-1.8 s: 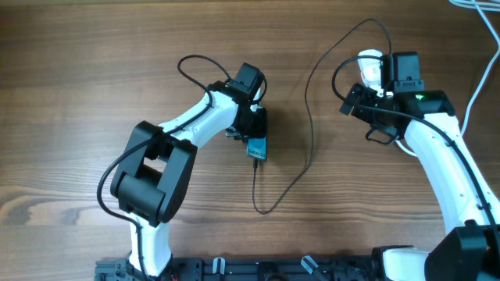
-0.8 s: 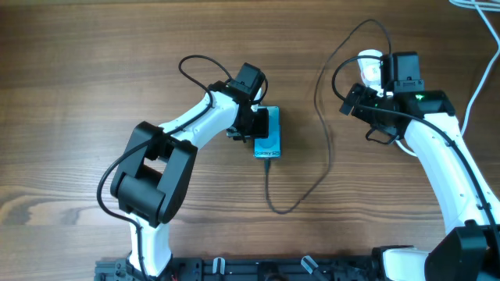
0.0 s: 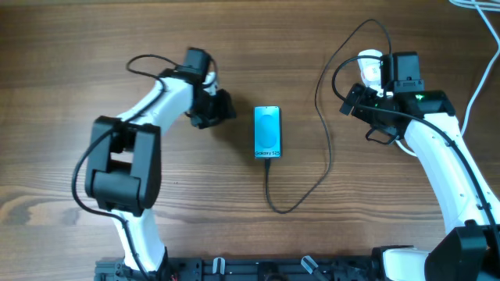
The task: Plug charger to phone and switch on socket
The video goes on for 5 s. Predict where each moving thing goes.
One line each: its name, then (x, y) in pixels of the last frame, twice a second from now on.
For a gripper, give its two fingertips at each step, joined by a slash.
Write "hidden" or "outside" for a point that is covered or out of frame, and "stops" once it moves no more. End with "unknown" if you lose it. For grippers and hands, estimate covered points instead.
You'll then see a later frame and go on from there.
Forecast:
robot's left gripper: (218, 121)/(236, 114) (200, 122)/(228, 107) stops
robot's right gripper: (348, 104)/(383, 122) (348, 104)/(383, 122) (345, 97)/(374, 122) (349, 102)/(381, 123) (399, 98)/(429, 122) (403, 77)/(431, 99) (407, 68)/(435, 89) (394, 86)/(426, 100) (392, 83)/(424, 96) (387, 82)/(418, 96) (387, 83)/(417, 96)

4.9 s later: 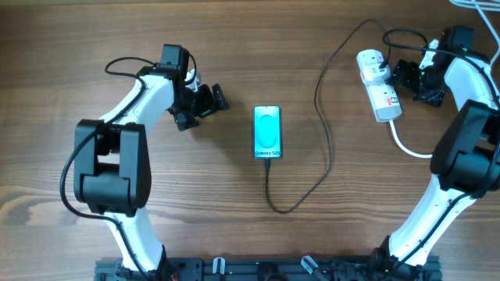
robot's left gripper: (200, 122)/(228, 107) (200, 122)/(228, 107) (200, 122)/(228, 107) (200, 122)/(228, 107) (200, 122)/(228, 107) (200, 122)/(228, 107) (200, 122)/(228, 107) (213, 104)/(245, 94) (211, 97)/(246, 90) (202, 138)/(235, 131) (203, 126)/(236, 124)
robot's right gripper: (387, 83)/(417, 96) (383, 87)/(413, 101) (382, 95)/(414, 102) (377, 85)/(410, 87) (386, 59)/(420, 58) stops

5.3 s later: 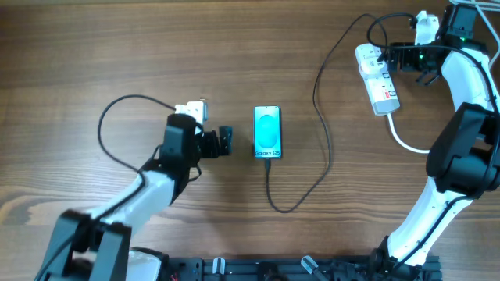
robot's left gripper: (199, 130)/(231, 130) (186, 155)/(219, 155) (183, 164)/(215, 165) (180, 174)/(213, 176) (158, 149)/(196, 155) (147, 147)/(187, 152) stops
robot's right gripper: (386, 59)/(420, 58) (386, 59)/(420, 58) (386, 59)/(420, 58) (386, 59)/(420, 58) (386, 59)/(420, 58) (386, 59)/(420, 58) (386, 59)/(420, 58) (386, 59)/(420, 58) (386, 58)/(420, 58) outside (466, 1)/outside

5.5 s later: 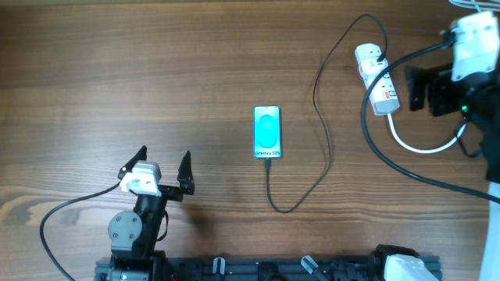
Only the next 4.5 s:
robot's right gripper: (405, 71)/(462, 54) (335, 142)/(366, 125) (316, 160)/(343, 138) (316, 167)/(345, 145) (320, 175)/(351, 154) (327, 163)/(364, 142) (330, 162)/(368, 141) stops

